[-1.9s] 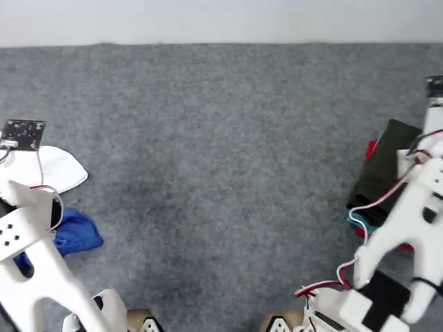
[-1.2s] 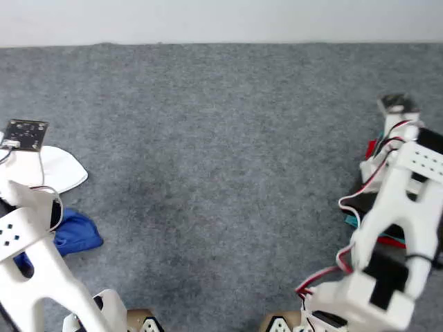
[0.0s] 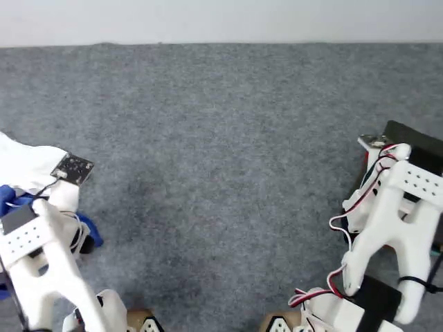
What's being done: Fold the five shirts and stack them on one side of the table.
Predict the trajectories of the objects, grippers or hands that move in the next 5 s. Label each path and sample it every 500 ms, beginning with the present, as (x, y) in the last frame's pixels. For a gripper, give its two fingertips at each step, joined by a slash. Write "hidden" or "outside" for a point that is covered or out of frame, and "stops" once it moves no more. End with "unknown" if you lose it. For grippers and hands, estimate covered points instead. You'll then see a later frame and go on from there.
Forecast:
blue printed T-shirt: (31, 239) (32, 236) (33, 225) (59, 175) (164, 125) (204, 180) (225, 201) (225, 201) (225, 201) (224, 200) (217, 195)
left gripper: (84, 255)/(55, 239) (79, 240)/(62, 231) (70, 203)/(62, 200) (66, 84)/(58, 84) (138, 46)/(130, 45) (234, 190)/(225, 181) (239, 176)/(218, 159) (144, 159)/(120, 151) (138, 190)/(119, 185) (136, 196)/(129, 193) (108, 176)/(101, 174)
right gripper: (354, 239)/(365, 237) (355, 236)/(366, 234) (356, 234)/(367, 232) (356, 234)/(367, 232) (356, 234)/(367, 232) (356, 234)/(367, 232) (356, 234)/(367, 232) (354, 237)/(365, 234) (348, 248)/(360, 243) stops

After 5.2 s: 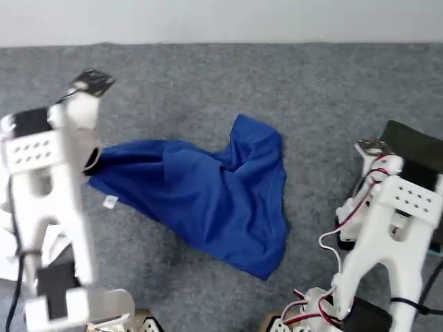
blue printed T-shirt: (213, 192) (203, 200) (195, 205) (196, 198) (197, 191) (192, 184) (183, 177) (180, 173) stops
left gripper: (93, 169)/(85, 168) (79, 200)/(72, 200) (68, 224)/(61, 225) (69, 223)/(62, 223) stops
right gripper: (344, 247)/(356, 243) (296, 238)/(307, 233) (258, 226)/(268, 219) (258, 197)/(267, 191) (258, 167)/(265, 162) (246, 160)/(253, 155) (227, 167)/(233, 162) (219, 163)/(228, 155) (228, 181)/(238, 171) (233, 199)/(242, 190) (233, 204)/(240, 198)

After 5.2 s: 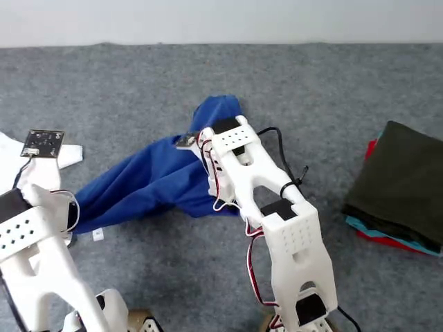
blue printed T-shirt: (180, 173) (181, 159) (194, 128) (207, 153) (220, 178) (228, 194) (226, 196) (225, 197) (225, 196) (225, 195) (225, 176)
left gripper: (71, 220)/(64, 221) (93, 178)/(84, 177) (64, 89)/(55, 89) (88, 138)/(80, 136) (112, 188)/(104, 184) (135, 226)/(127, 218) (158, 246)/(147, 233) (181, 266)/(167, 248) (192, 275)/(181, 260) (190, 273)/(184, 265) (146, 202)/(140, 197)
right gripper: (233, 206)/(239, 201) (267, 138)/(273, 133) (309, 59)/(317, 54) (305, 87)/(313, 82) (301, 115)/(308, 109) (299, 131)/(306, 125) (298, 130)/(305, 124) (298, 129)/(305, 123) (298, 129)/(305, 123) (298, 128)/(305, 122) (321, 101)/(328, 96)

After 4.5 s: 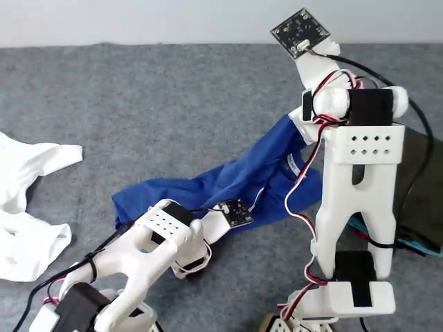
blue printed T-shirt: (225, 195) (225, 176) (225, 156) (228, 145) (233, 138) (237, 153) (241, 172) (231, 165) (229, 160) (230, 182) (230, 192)
left gripper: (190, 273)/(184, 265) (146, 202)/(140, 197) (103, 131)/(95, 128) (62, 95)/(62, 96) (23, 82)/(35, 88) (39, 95)/(50, 99) (123, 114)/(116, 109) (133, 98)/(126, 94) (132, 96)/(125, 92) (125, 143)/(118, 139) (124, 166)/(117, 162)
right gripper: (298, 128)/(305, 122) (321, 101)/(328, 96) (344, 74)/(352, 69) (378, 62)/(386, 57) (418, 60)/(426, 53) (411, 70)/(418, 64) (348, 64)/(356, 59) (321, 59)/(328, 54) (309, 66)/(316, 61) (307, 126)/(314, 121) (311, 183)/(318, 178)

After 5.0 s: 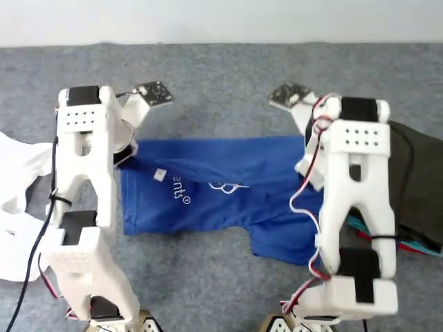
left gripper: (124, 166)/(117, 162) (120, 187)/(113, 183) (117, 194)/(109, 189) (120, 195)/(109, 188) (112, 198)/(98, 191) (55, 209)/(41, 207) (46, 209)/(32, 208) (48, 209)/(33, 207) (44, 212)/(30, 210) stops
right gripper: (311, 183)/(318, 178) (309, 220)/(316, 215) (306, 234)/(314, 228) (300, 219)/(312, 212) (296, 209)/(311, 201) (297, 217)/(310, 210) (304, 200)/(315, 194) (249, 199)/(260, 193) (240, 210)/(249, 203) (219, 218)/(228, 211) (201, 216)/(210, 209)

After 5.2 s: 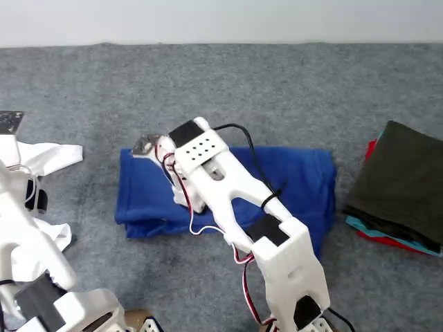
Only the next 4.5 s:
left gripper: (42, 213)/(28, 211) (41, 214)/(27, 212) (51, 206)/(37, 203) (94, 191)/(78, 186) (142, 187)/(127, 180) (137, 175)/(128, 170) (142, 164)/(131, 159) (142, 159)/(132, 155) (172, 142)/(156, 138) (245, 197)/(233, 187)
right gripper: (199, 213)/(208, 206) (162, 223)/(170, 216) (179, 217)/(188, 210) (230, 202)/(240, 196) (282, 233)/(292, 227) (298, 241)/(309, 234) (298, 232)/(309, 226) (309, 239)/(320, 233) (321, 234)/(332, 230) (379, 255)/(391, 256)

